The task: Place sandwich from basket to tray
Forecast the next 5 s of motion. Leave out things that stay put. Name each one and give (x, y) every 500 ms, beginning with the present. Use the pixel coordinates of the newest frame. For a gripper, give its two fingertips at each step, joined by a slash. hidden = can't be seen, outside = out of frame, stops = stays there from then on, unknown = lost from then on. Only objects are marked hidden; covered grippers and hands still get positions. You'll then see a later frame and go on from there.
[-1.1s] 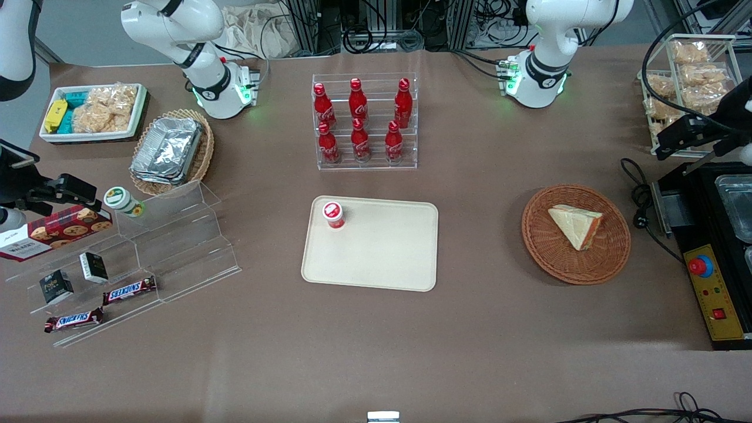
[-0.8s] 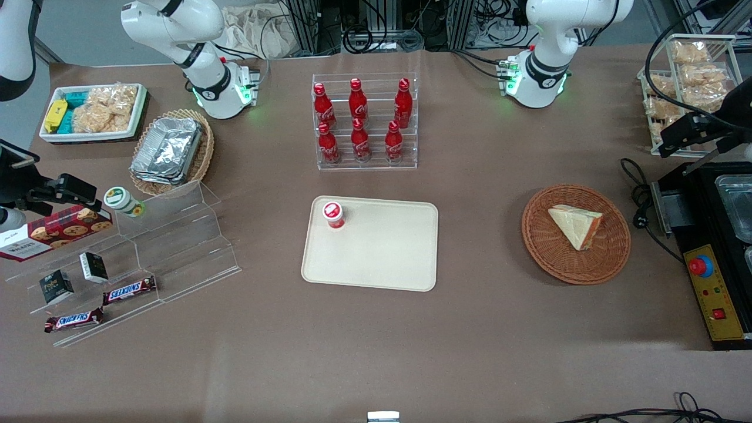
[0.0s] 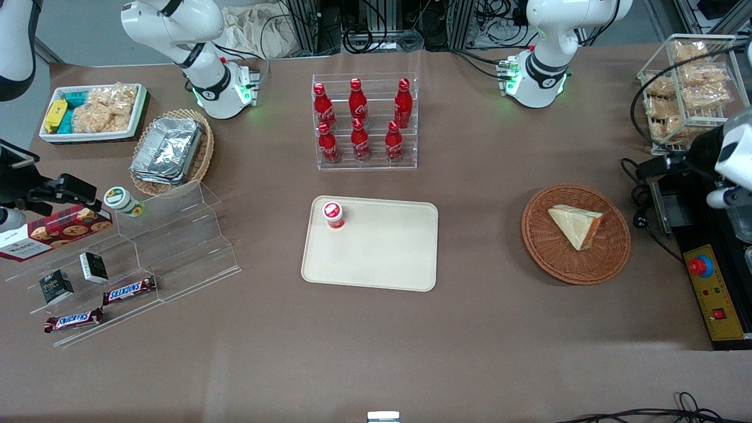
triangular wrapped sandwich: (577, 224) (577, 224) (577, 224) (577, 224) (579, 218) (589, 194) (562, 167) (484, 157) (449, 198) (424, 229) (424, 234)
gripper: (639, 182)/(679, 175) (603, 216)/(636, 208) (582, 234)/(611, 226) (576, 233)/(600, 226) (584, 233)/(591, 231) (614, 221)/(624, 220) (577, 163)/(589, 161) (482, 153)/(494, 151) (435, 205)/(446, 203) (423, 233)/(432, 232) (409, 245)/(433, 243)

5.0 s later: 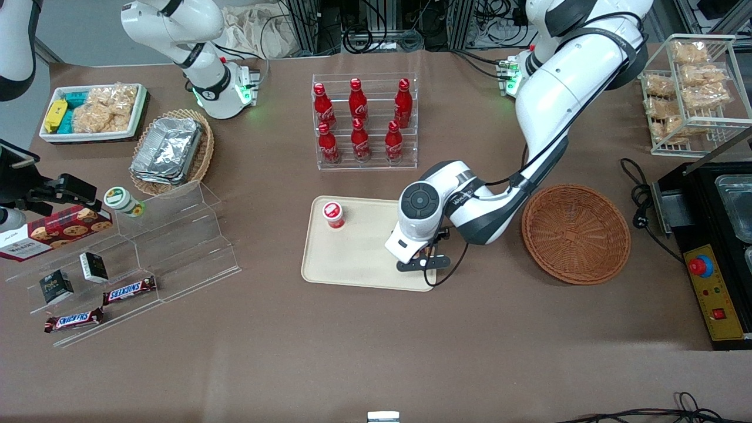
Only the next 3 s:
gripper: (408, 246)/(434, 244) (409, 250)/(444, 239) (466, 229)/(502, 208) (543, 212)/(585, 194) (619, 211)/(664, 199) (679, 192)/(726, 184) (696, 173)/(746, 167)

